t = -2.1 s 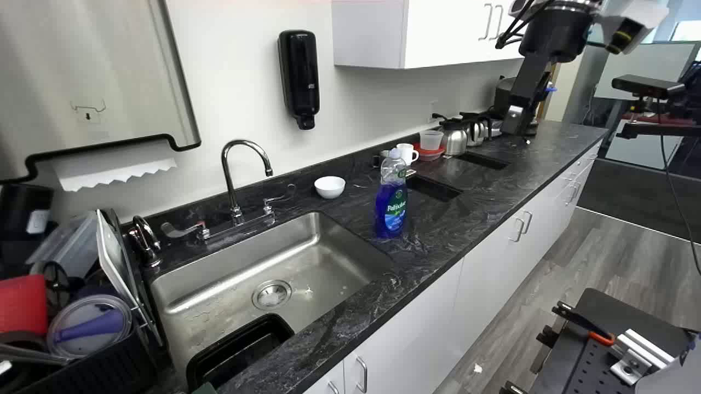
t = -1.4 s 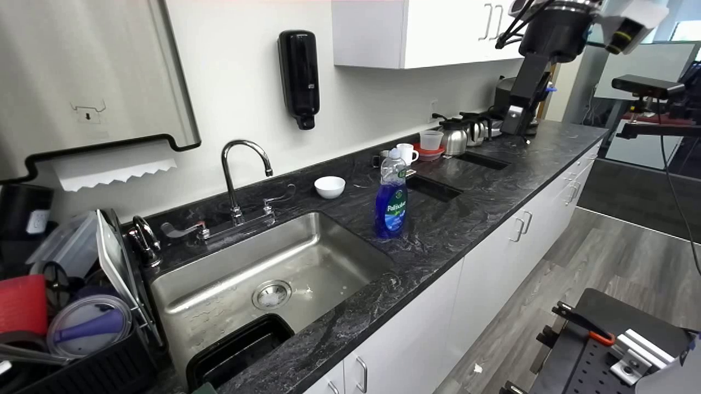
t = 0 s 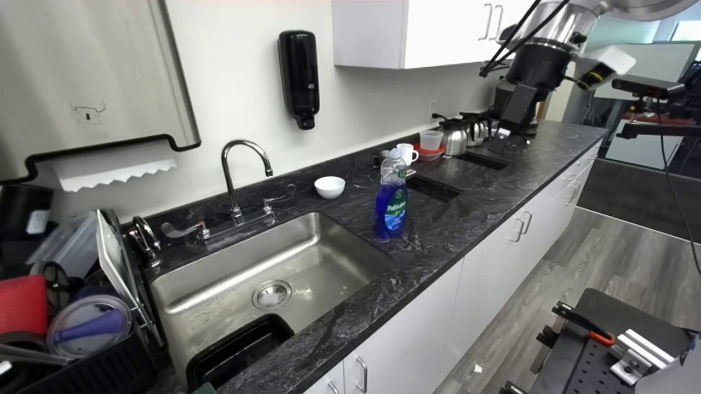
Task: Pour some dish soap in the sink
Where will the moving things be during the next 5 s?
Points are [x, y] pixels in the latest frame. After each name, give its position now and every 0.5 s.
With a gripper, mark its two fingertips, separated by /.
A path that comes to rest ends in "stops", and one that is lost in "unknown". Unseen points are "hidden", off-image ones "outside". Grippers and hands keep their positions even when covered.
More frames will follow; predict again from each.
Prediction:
gripper: [493, 152]/[493, 154] [475, 153]/[477, 158] [460, 162]/[463, 167] [447, 157]/[449, 162] [445, 154]/[447, 159] [446, 154]/[447, 159] [447, 163]/[449, 166] [439, 163]/[446, 168] [436, 164]/[447, 170] [424, 165]/[435, 172] [421, 165]/[429, 172]

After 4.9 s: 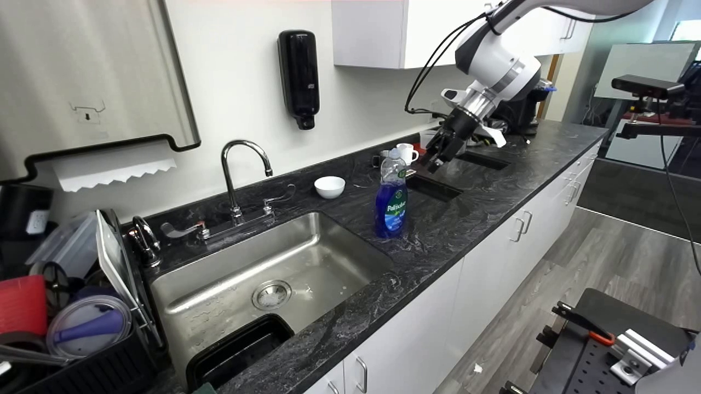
gripper: [421, 165]/[429, 172] [421, 165]/[429, 172] [420, 171]/[429, 180] [413, 172]/[425, 182] [408, 166]/[427, 174] [409, 170]/[429, 177] [405, 173]/[424, 181] [403, 172]/[421, 183] [393, 182]/[412, 192] [392, 187]/[411, 197] [390, 190]/[409, 200]

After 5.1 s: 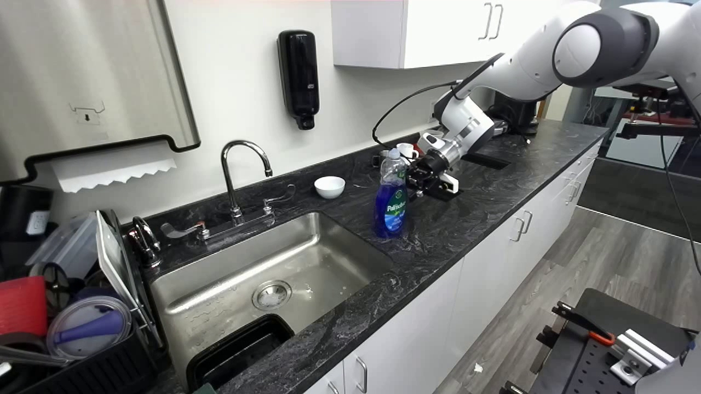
blue dish soap bottle: [391, 197] [391, 197] [393, 197] [399, 195] [404, 192] [407, 194] [401, 209] [396, 222] [396, 222] [398, 223] [405, 227]
gripper: [389, 191]/[408, 201] [385, 195]/[405, 205] [385, 197]/[402, 206] [387, 199]/[396, 204] [398, 193]/[407, 198] [402, 191]/[413, 196] [393, 217]/[404, 222] [392, 218]/[402, 222] [393, 218]/[402, 223] [393, 218]/[402, 223] [389, 220]/[408, 229]

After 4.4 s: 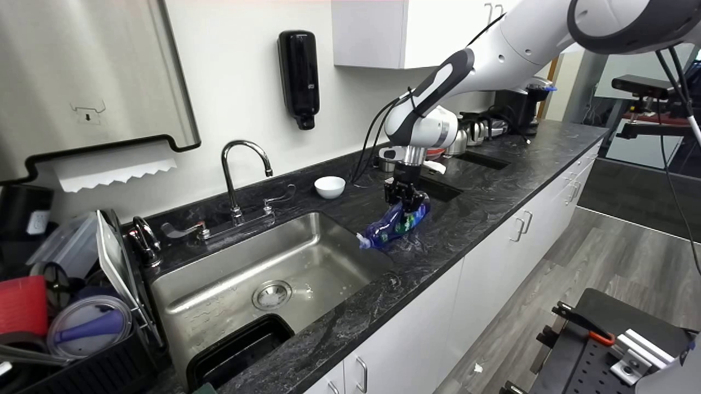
blue dish soap bottle: [396, 222] [403, 226] [410, 230] [413, 233] [414, 233] [414, 233] [414, 233] [413, 233] [411, 231] [408, 228] [405, 222]
gripper: [393, 218]/[402, 223] [390, 220]/[407, 228] [388, 227]/[410, 237] [389, 238]/[411, 247] [388, 240]/[411, 249] [385, 241]/[407, 251] [381, 244]/[404, 253] [382, 245]/[401, 253] [382, 245]/[401, 253] [379, 242]/[398, 250] [372, 226]/[391, 235]

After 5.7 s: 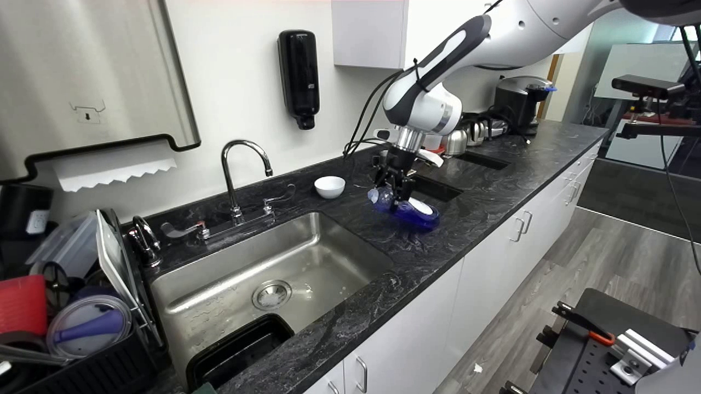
blue dish soap bottle: [407, 209] [404, 208] [401, 205] [400, 201] [399, 198] [403, 196] [406, 198] stops
gripper: [376, 202]/[390, 212] [374, 196]/[387, 206] [372, 189]/[384, 200] [373, 179]/[383, 190] [383, 172]/[393, 182] [392, 172]/[403, 180] [393, 171]/[406, 181] [397, 174]/[412, 185] [397, 172]/[416, 184] [397, 168]/[417, 181] [402, 165]/[421, 177]

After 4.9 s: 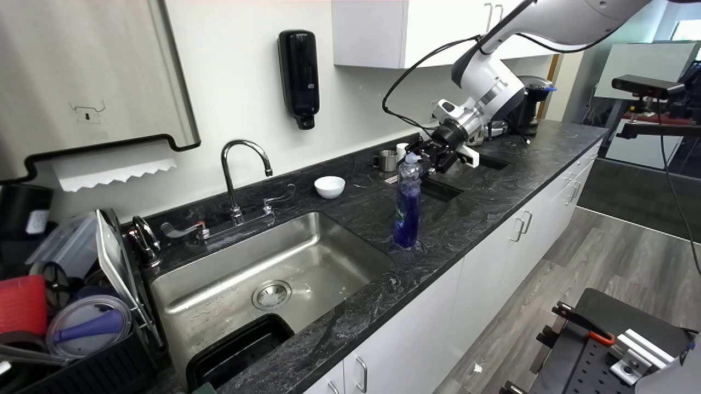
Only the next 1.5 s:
gripper: [400, 167]/[419, 179] [408, 158]/[426, 171] [416, 154]/[433, 167] [426, 150]/[438, 162]

